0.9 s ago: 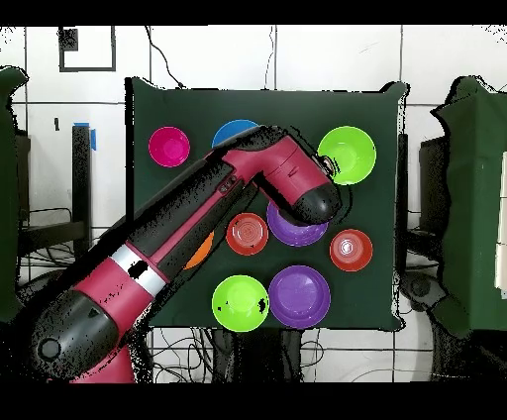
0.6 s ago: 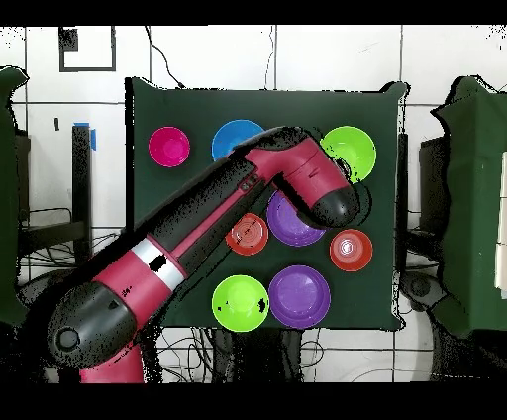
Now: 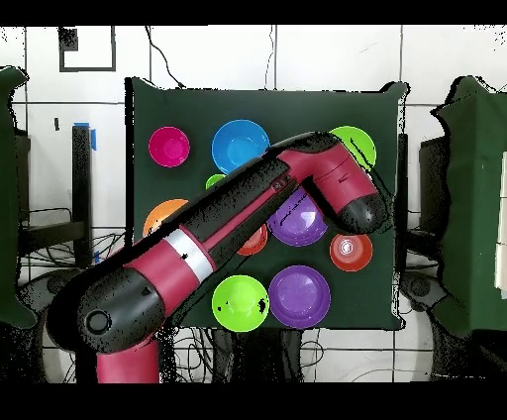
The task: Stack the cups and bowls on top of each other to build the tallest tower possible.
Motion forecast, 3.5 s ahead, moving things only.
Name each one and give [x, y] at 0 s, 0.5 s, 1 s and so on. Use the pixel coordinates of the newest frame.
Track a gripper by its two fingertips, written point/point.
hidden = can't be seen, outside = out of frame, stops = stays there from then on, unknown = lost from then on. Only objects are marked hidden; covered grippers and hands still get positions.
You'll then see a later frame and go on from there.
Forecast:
gripper: [338, 179]/[354, 173] [332, 184]/[348, 179] [326, 185]/[341, 180] [324, 186]/[340, 180] [324, 186]/[339, 181] [322, 186]/[337, 181] [318, 188]/[334, 183] [317, 189]/[332, 185]

